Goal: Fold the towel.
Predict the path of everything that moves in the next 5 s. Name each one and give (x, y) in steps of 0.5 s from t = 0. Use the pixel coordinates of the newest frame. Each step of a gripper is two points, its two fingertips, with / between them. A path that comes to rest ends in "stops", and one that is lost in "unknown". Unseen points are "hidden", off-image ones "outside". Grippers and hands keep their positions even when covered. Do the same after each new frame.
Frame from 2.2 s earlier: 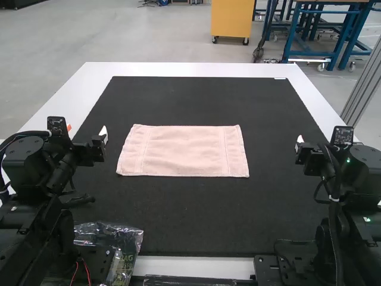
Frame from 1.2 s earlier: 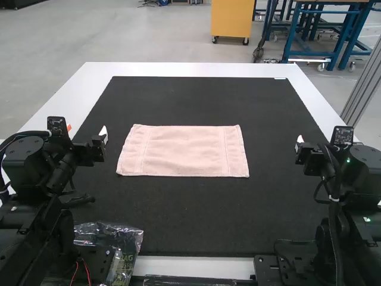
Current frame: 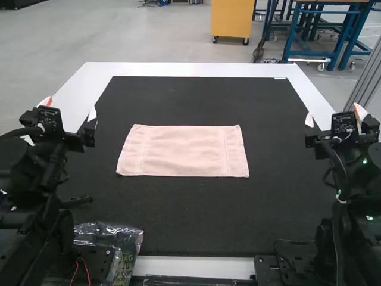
robot's left gripper: (50, 103)/(90, 109) (65, 60)/(98, 58) (96, 118)/(121, 115) (106, 137)/(129, 135) (109, 137)/(131, 137) (111, 132)/(132, 133) (113, 134)/(133, 136) (128, 135)/(128, 135) (126, 127)/(126, 127) (122, 130)/(122, 130) (118, 138)/(118, 138)
robot's right gripper: (313, 117)/(354, 108) (304, 71)/(339, 67) (278, 115)/(304, 114) (264, 120)/(289, 118) (242, 130)/(264, 127) (235, 137)/(256, 134) (233, 138)/(252, 135) (240, 136)/(240, 136) (245, 125)/(245, 125) (252, 130)/(252, 130) (255, 144)/(255, 144)

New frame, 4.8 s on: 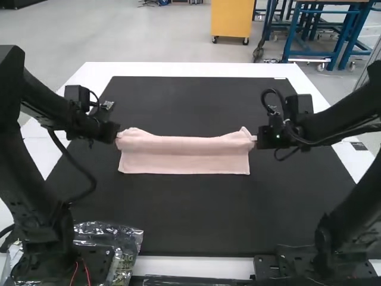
pink towel: (185, 153) (185, 160) (185, 164) (184, 164) (184, 164) (198, 163) (201, 162) (186, 162) (178, 162) stops
robot's left gripper: (119, 135)/(119, 135) (116, 145)/(116, 145) (105, 155)/(126, 165) (92, 133)/(116, 137) (92, 133)/(117, 135) (93, 131)/(117, 133) (93, 130)/(117, 132) (92, 126)/(116, 128) (94, 136)/(118, 138) (93, 135)/(118, 137) (93, 133)/(117, 135)
robot's right gripper: (254, 138)/(254, 138) (256, 154)/(256, 154) (246, 164)/(267, 161) (237, 153)/(257, 150) (235, 162)/(254, 160) (250, 165)/(250, 165) (264, 149)/(264, 149) (199, 151)/(199, 151) (168, 152)/(168, 152) (155, 149)/(162, 148) (151, 127)/(151, 127)

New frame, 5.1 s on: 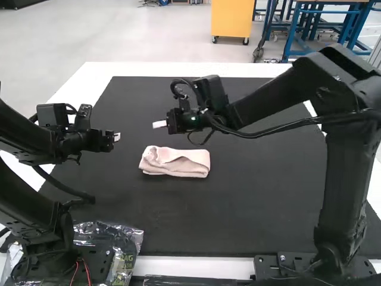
robot's left gripper: (93, 133)/(117, 135) (93, 133)/(117, 135) (93, 133)/(117, 134) (93, 132)/(117, 134) (93, 134)/(118, 135) (95, 139)/(119, 139) (92, 128)/(116, 127) (98, 67)/(124, 66) (63, 34)/(97, 33) (29, 56)/(70, 58) (58, 80)/(96, 86)
robot's right gripper: (155, 125)/(155, 125) (164, 150)/(164, 150) (163, 142)/(163, 142) (168, 137)/(168, 137) (159, 162)/(159, 162) (148, 177)/(148, 177) (151, 137)/(151, 137) (209, 39)/(229, 45) outside outside (311, 95)/(353, 91)

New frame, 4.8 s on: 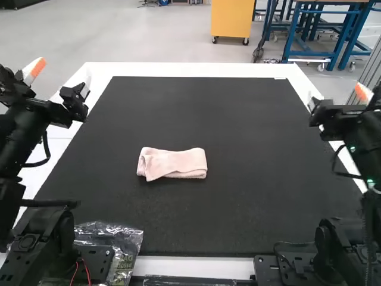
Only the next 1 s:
robot's left gripper: (44, 65)/(84, 70) (72, 102)/(106, 107) (81, 130)/(112, 132)
robot's right gripper: (317, 88)/(359, 85) (304, 124)/(341, 123) (299, 141)/(334, 139)

